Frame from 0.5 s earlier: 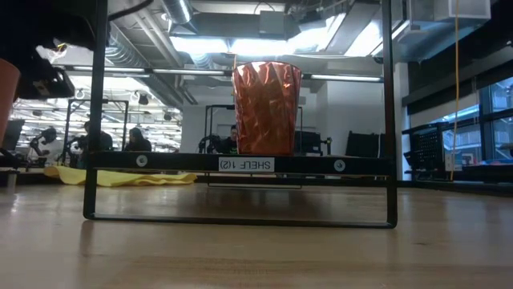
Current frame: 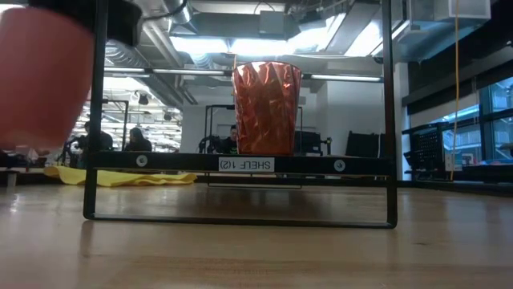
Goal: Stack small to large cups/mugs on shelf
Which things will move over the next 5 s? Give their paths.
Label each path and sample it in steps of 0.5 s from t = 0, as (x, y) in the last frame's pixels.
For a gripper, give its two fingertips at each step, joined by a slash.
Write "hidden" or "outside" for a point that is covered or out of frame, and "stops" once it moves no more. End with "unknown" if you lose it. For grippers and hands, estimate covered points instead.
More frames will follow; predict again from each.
orange plastic cup: (42, 79) (124, 64) (207, 49) (259, 43) (258, 48) (264, 56) (271, 67) (267, 74) (261, 77) (264, 80) (266, 82)
robot's left gripper: (72, 90)/(72, 89) (176, 45)/(176, 45) (212, 33)/(212, 33) (228, 48)/(228, 48) (228, 43)/(228, 43) (234, 61)/(234, 61) (237, 65)/(238, 64) (236, 71)/(238, 70) (232, 76)/(234, 75) (231, 79)/(239, 74) (239, 15)/(248, 7)

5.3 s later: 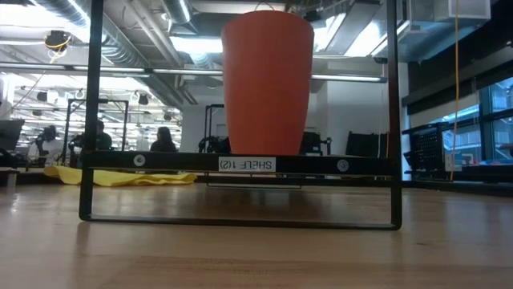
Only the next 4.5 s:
robot's left gripper: outside outside outside (146, 41)/(144, 35) (139, 93)/(138, 89) stops
robot's right gripper: outside outside outside outside (419, 22)/(410, 36) (419, 57)/(409, 64) stops

